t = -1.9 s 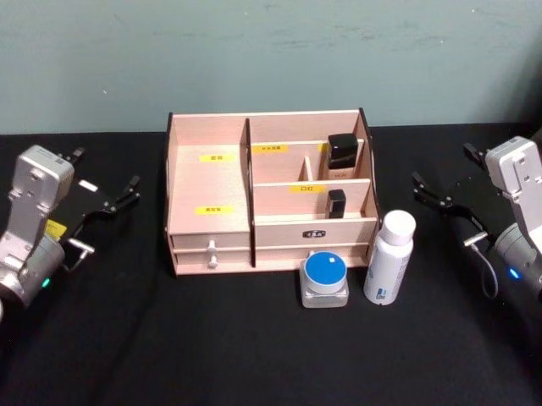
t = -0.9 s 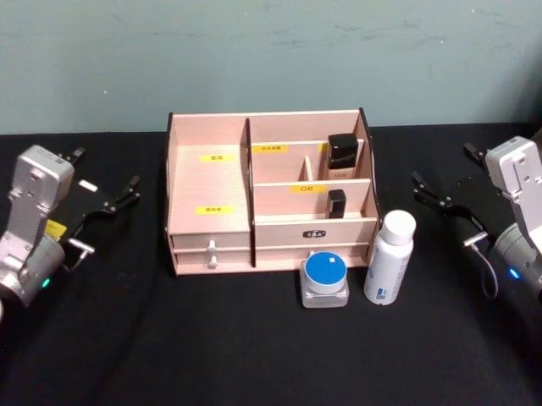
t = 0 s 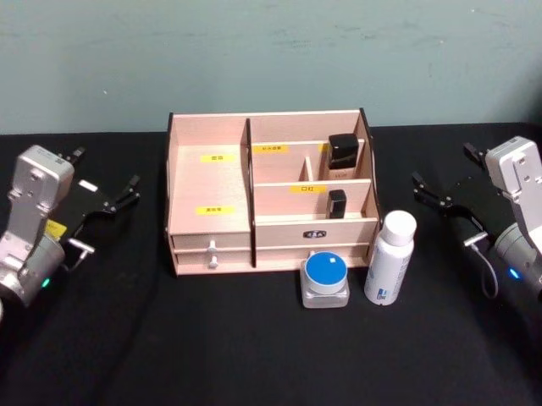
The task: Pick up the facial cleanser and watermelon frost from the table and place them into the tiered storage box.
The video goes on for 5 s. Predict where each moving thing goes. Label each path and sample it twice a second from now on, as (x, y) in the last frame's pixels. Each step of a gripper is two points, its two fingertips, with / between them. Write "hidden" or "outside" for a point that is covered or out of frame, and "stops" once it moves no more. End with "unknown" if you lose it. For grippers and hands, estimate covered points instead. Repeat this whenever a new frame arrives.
robot's right gripper: (419, 177)/(467, 149) (419, 179)/(467, 151) (433, 173)/(484, 146) (445, 181)/(498, 152) (452, 214)/(504, 183) (451, 243)/(501, 210) (434, 276)/(479, 241) (410, 290)/(453, 254) (386, 278)/(427, 243) (372, 268)/(413, 233) (367, 262)/(408, 228)

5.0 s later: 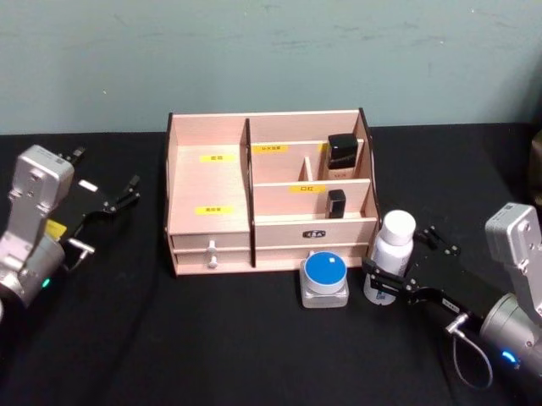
white bottle: (390, 258) (390, 258) (390, 258) (390, 257) (392, 251) (370, 221) (335, 181) (311, 137) (299, 131) (288, 135) (282, 144)
robot's right gripper: (367, 262)/(408, 228) (368, 261)/(409, 227) (371, 257)/(404, 230) (375, 253)/(400, 233) (378, 247)/(403, 227) (357, 218)/(382, 195) (316, 178)/(341, 154) (296, 129)/(322, 107) (275, 115)/(299, 95) (265, 127)/(289, 107) (266, 140)/(289, 121)

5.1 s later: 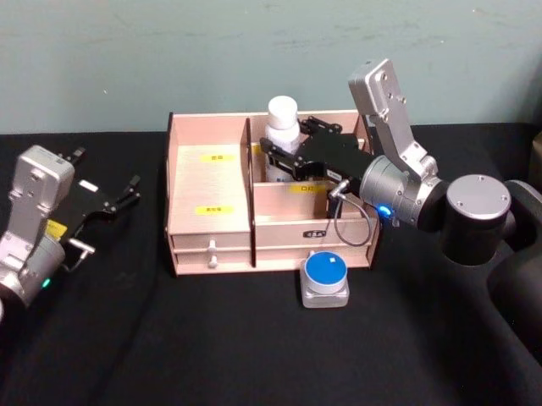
white bottle: (282, 146) (283, 156) stops
robot's right gripper: (266, 144)/(289, 125) (267, 152)/(290, 133) (262, 156)/(297, 126) (281, 128)/(323, 94) (323, 174)/(368, 134) (352, 258)/(401, 217) (351, 304)/(400, 268) (339, 304)/(387, 271) (324, 303)/(370, 271) (315, 297)/(360, 266) (309, 292)/(353, 261)

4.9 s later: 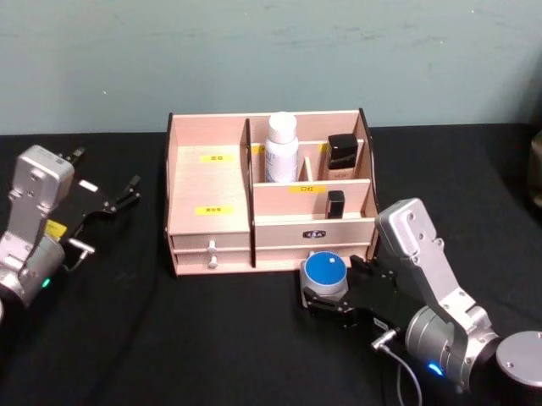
cream jar with blue lid: (324, 280) (324, 280) (324, 280) (324, 280) (322, 281) (320, 281) (311, 274) (266, 238) (237, 208) (225, 194) (215, 182)
robot's right gripper: (310, 293)/(354, 262) (306, 291)/(350, 261) (304, 290)/(347, 260) (304, 290)/(348, 260) (310, 285)/(341, 264) (310, 285)/(341, 264) (300, 277)/(331, 254) (254, 241)/(286, 213) (226, 211)/(258, 185) (207, 197)/(238, 172) (201, 183)/(232, 159)

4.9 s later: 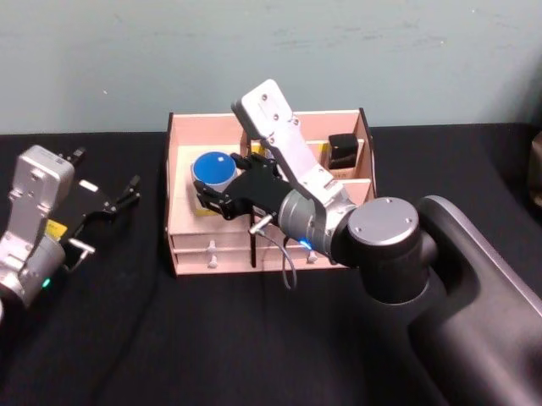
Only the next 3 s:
robot's right gripper: (203, 184)/(234, 160) (196, 183)/(226, 159) (199, 186)/(230, 163) (194, 192)/(237, 160) (196, 170)/(242, 135) (239, 130)/(292, 95) (358, 92)/(421, 67)

